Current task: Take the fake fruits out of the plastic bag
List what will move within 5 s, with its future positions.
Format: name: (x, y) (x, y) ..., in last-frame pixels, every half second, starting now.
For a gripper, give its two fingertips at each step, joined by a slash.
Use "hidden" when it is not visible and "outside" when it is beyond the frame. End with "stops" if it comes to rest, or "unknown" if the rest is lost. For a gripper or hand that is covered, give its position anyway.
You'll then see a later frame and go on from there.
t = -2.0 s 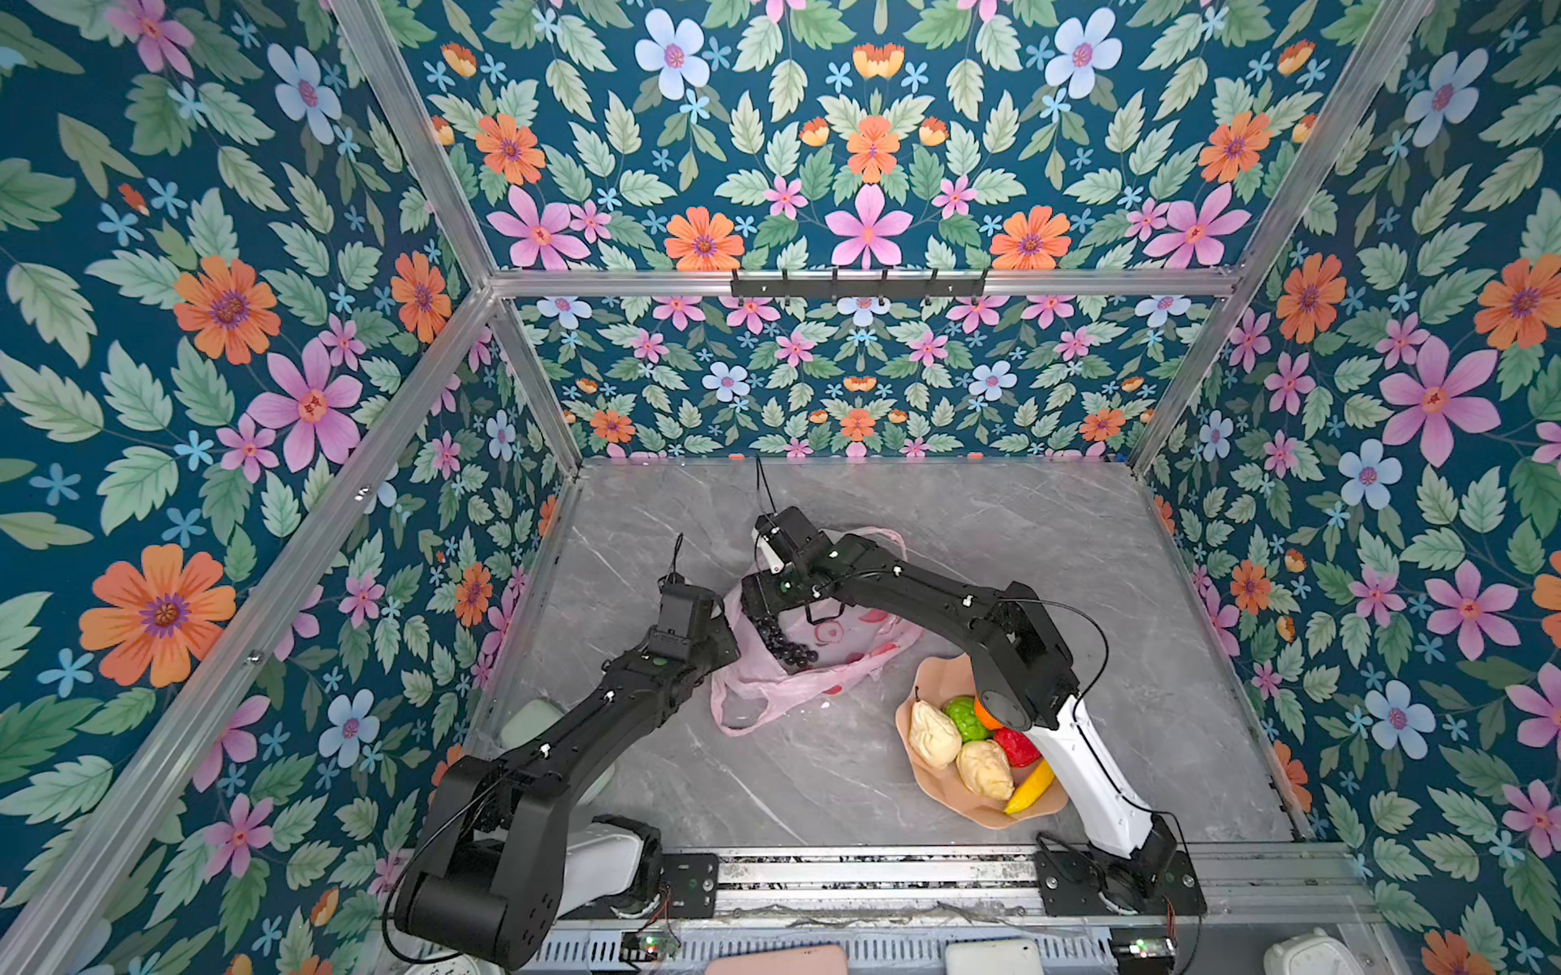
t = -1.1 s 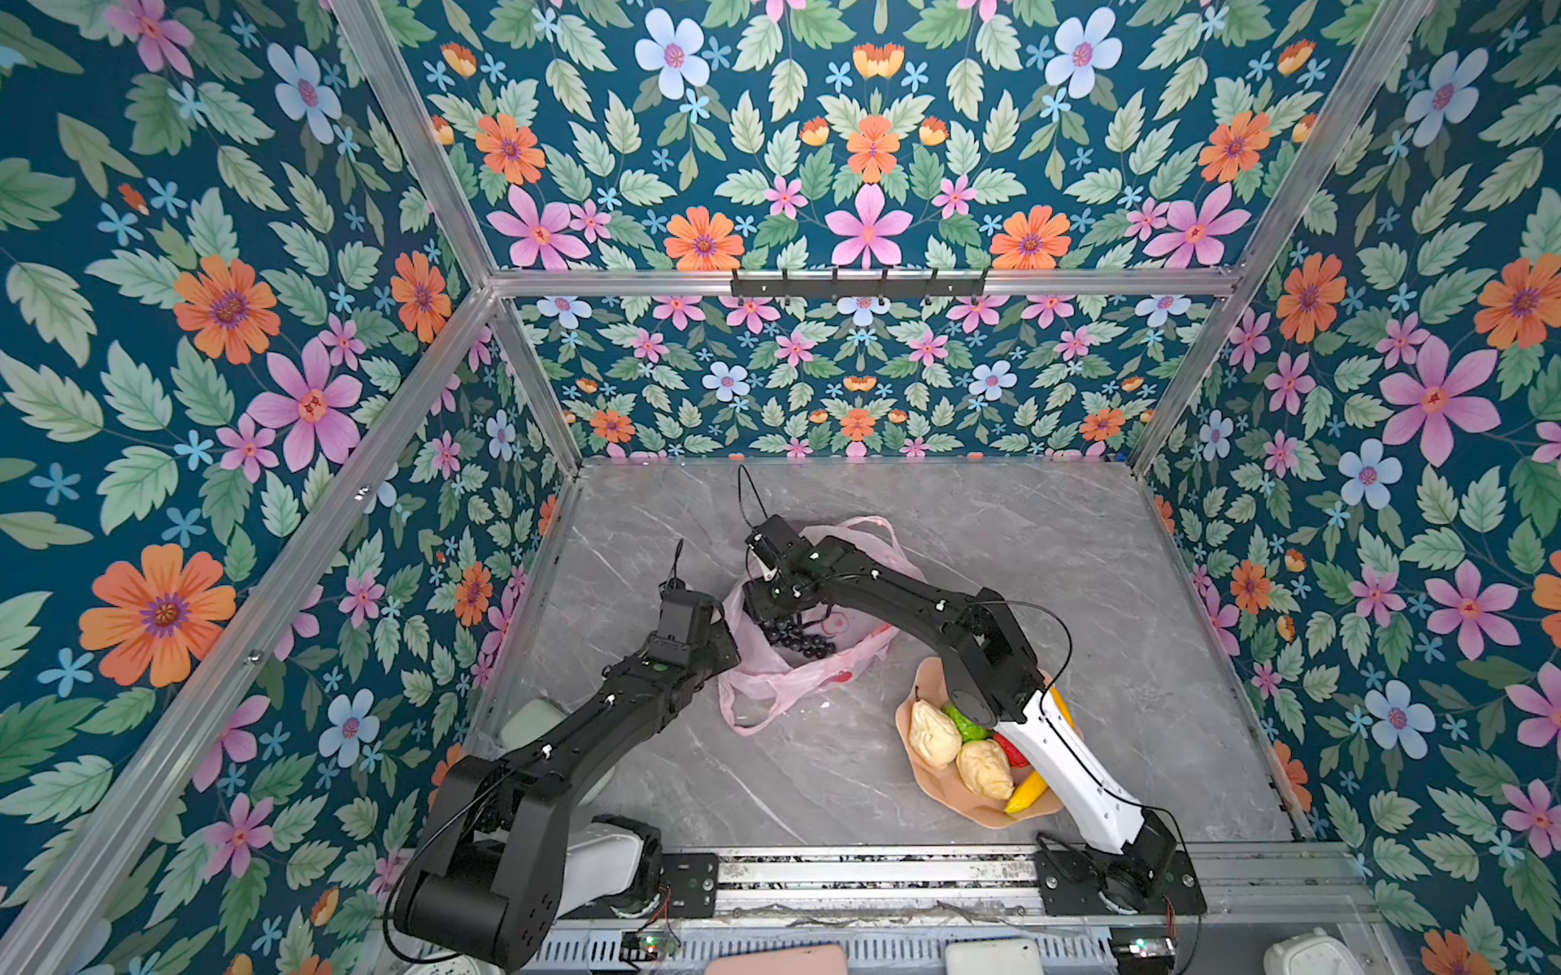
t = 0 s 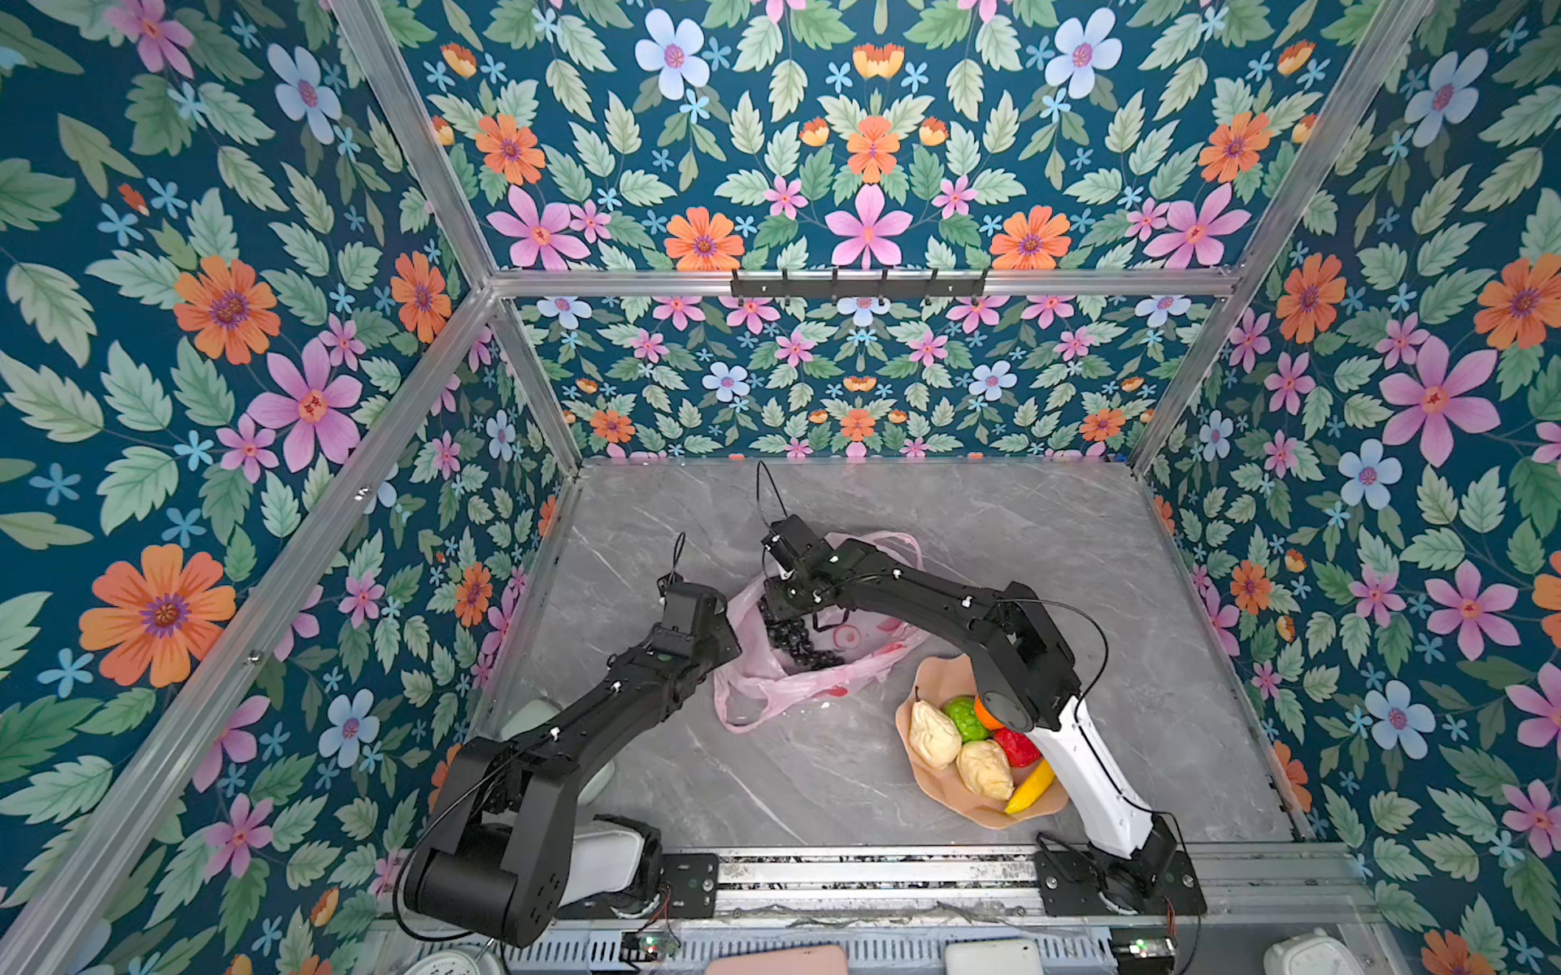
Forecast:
dark grape bunch: (795, 639) (793, 634) (793, 625) (798, 611) (822, 589) (877, 597) (922, 629) (936, 654) (943, 678) (947, 691) (948, 696)
robot's left gripper: (717, 637)/(718, 637) (706, 621)/(707, 621) (687, 618)/(687, 618) (686, 626)/(686, 626) (687, 631)/(687, 631) stops
robot's right gripper: (774, 602)/(789, 598) (778, 603)/(789, 600) (786, 614)/(796, 610) (783, 587)/(794, 583) (812, 561)/(823, 558) (869, 568)/(881, 565) (913, 604)/(926, 602) (931, 623)/(944, 623) (950, 641)/(963, 645) (968, 661)/(984, 667) (964, 663)/(991, 674)

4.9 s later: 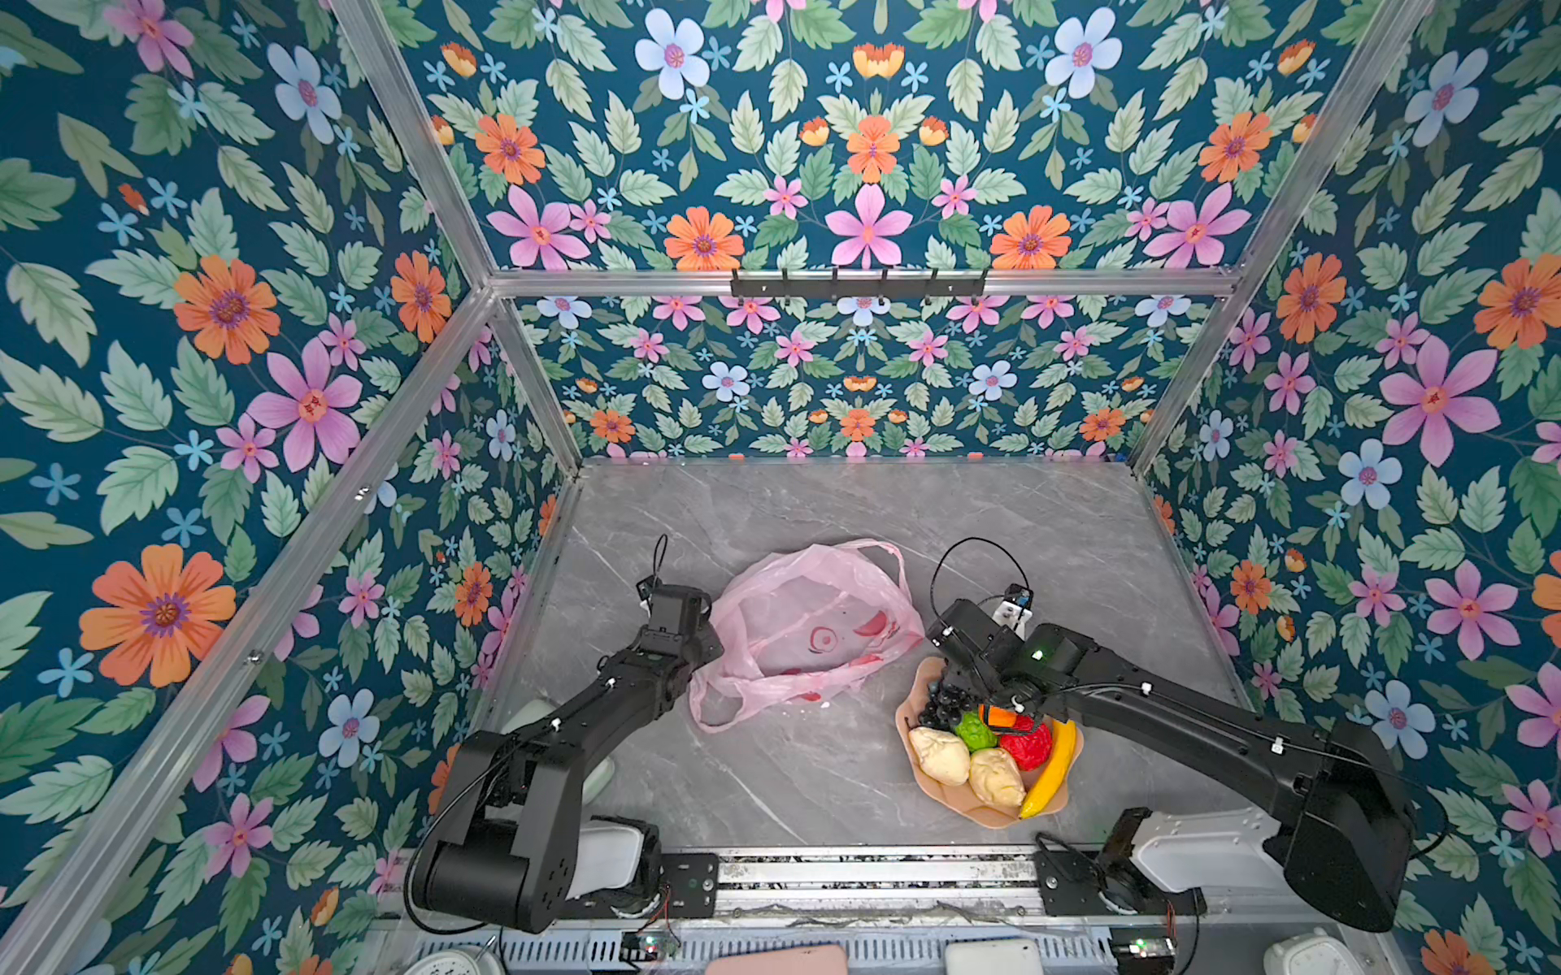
dark grape bunch: (949, 697) (947, 691) (950, 687) (951, 685) (951, 685) (951, 685) (951, 685) (951, 685) (945, 682) (925, 670) (895, 661)
pink plastic bag: (807, 629) (810, 624) (818, 611) (833, 578) (854, 529) stops
peach scalloped bowl: (988, 736) (988, 736) (988, 736) (988, 736) (988, 736) (988, 736) (988, 736) (987, 736) (979, 733) (959, 721) (930, 707)
cream pear: (939, 756) (939, 756) (939, 756) (939, 756) (939, 756) (939, 756) (939, 756) (939, 755) (933, 753) (913, 743) (888, 729)
beige lumpy fruit: (995, 778) (995, 778) (995, 778) (995, 778) (995, 778) (995, 778) (995, 778) (995, 777) (989, 774) (969, 762) (944, 745)
green fruit: (973, 729) (973, 729) (973, 729) (973, 729) (973, 729) (973, 729) (973, 729) (973, 729) (965, 726) (947, 716) (922, 702)
orange fruit: (1002, 702) (1002, 702) (1002, 702) (1002, 702) (1002, 702) (1002, 702) (1002, 702) (1002, 702) (996, 699) (976, 689) (946, 672)
red fruit: (1027, 741) (1027, 741) (1027, 741) (1027, 741) (1027, 741) (1027, 741) (1027, 741) (1026, 741) (1018, 740) (998, 728) (971, 711)
yellow banana: (1056, 748) (1056, 748) (1056, 748) (1056, 748) (1056, 748) (1056, 748) (1056, 748) (1056, 748) (1047, 745) (1025, 732) (995, 713)
robot's left gripper: (694, 639)/(694, 638) (693, 638)/(694, 637) (698, 608)/(698, 608) (737, 534)/(737, 533) (767, 483)/(767, 483) (762, 464)/(798, 455) (732, 517)/(785, 507) (718, 562)/(771, 550) (714, 567)/(767, 555) (711, 569)/(765, 556) (703, 577)/(758, 564)
robot's right gripper: (964, 663)/(988, 673) (973, 667)/(1003, 679) (983, 642)/(1021, 655) (1022, 662)/(1079, 685) (1045, 696)/(1104, 732) (1053, 705)/(1116, 750) (1046, 723)/(1106, 770) (1018, 727)/(1070, 773) (1008, 723)/(1055, 770) (989, 713)/(1031, 755) (964, 692)/(1004, 731)

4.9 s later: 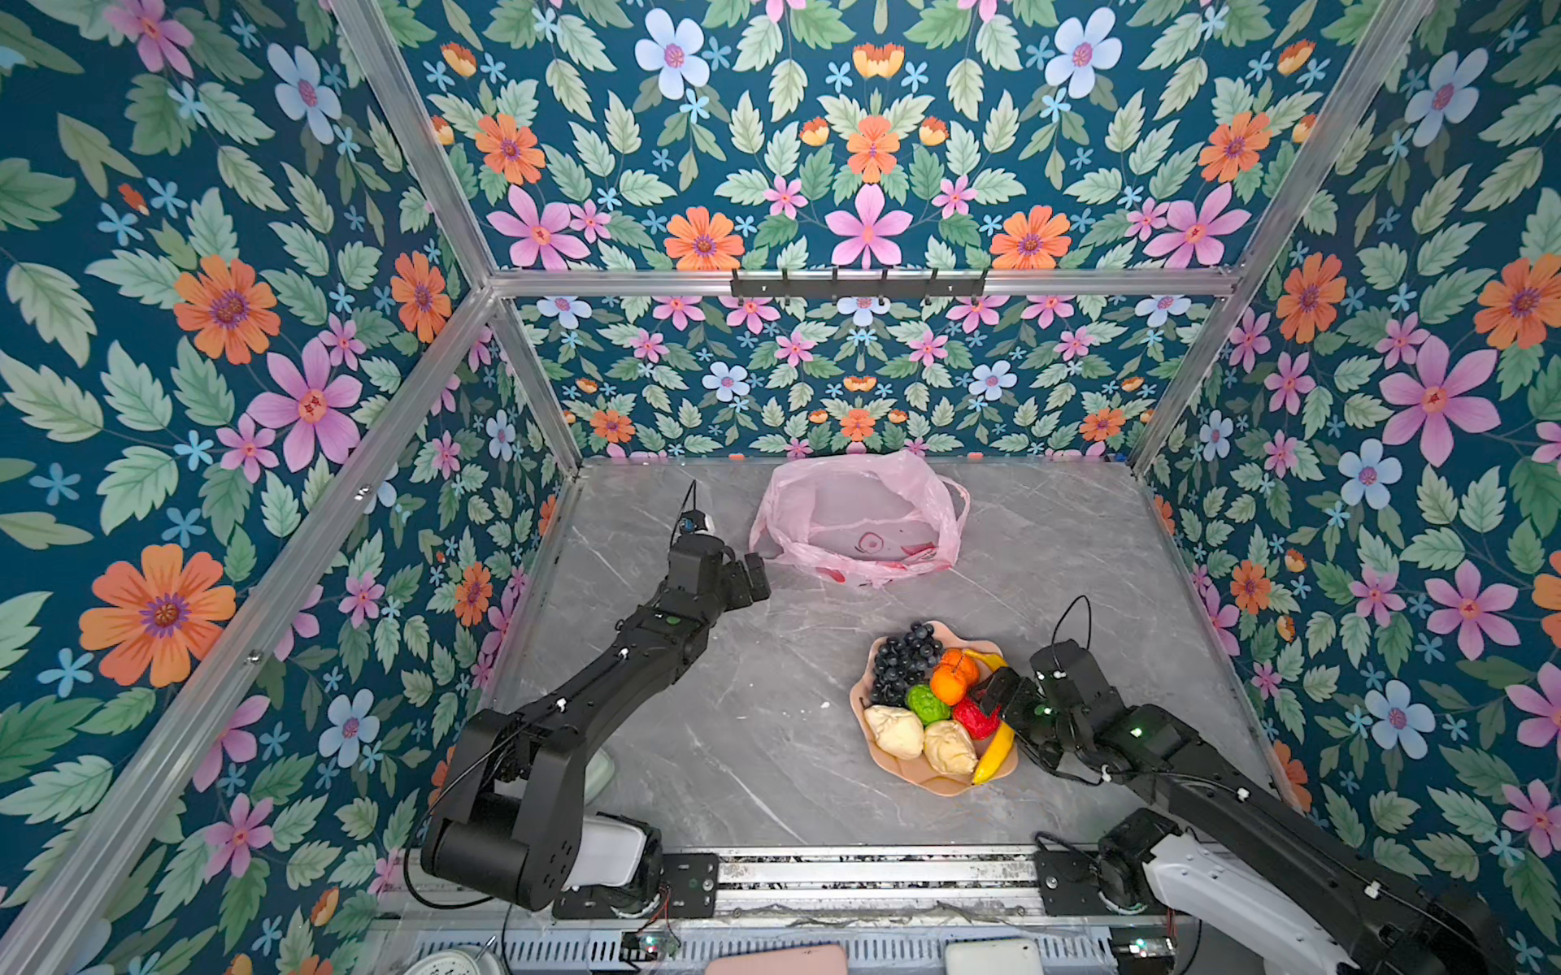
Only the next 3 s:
dark grape bunch: (900, 663) (863, 647) (822, 638) stops
peach scalloped bowl: (934, 709) (900, 689) (863, 672) stops
cream pear: (893, 731) (861, 715) (829, 704) stops
beige lumpy fruit: (949, 748) (917, 725) (883, 706) stops
green fruit: (927, 704) (890, 686) (854, 672) stops
orange fruit: (951, 675) (915, 655) (873, 638) stops
red fruit: (976, 714) (939, 687) (900, 664) stops
yellow banana: (1000, 717) (963, 689) (924, 667) stops
robot's left gripper: (705, 575)/(760, 562) (686, 590)/(742, 575) (679, 601)/(735, 586) (670, 599)/(727, 582) (602, 609)/(663, 587) (590, 610)/(651, 592) (600, 597)/(660, 584)
robot's right gripper: (967, 696)/(1008, 735) (934, 666)/(974, 702) (892, 638)/(932, 671) (911, 629)/(960, 660) (1023, 601)/(1087, 617) (1037, 612)/(1100, 618) (1040, 603)/(1099, 609)

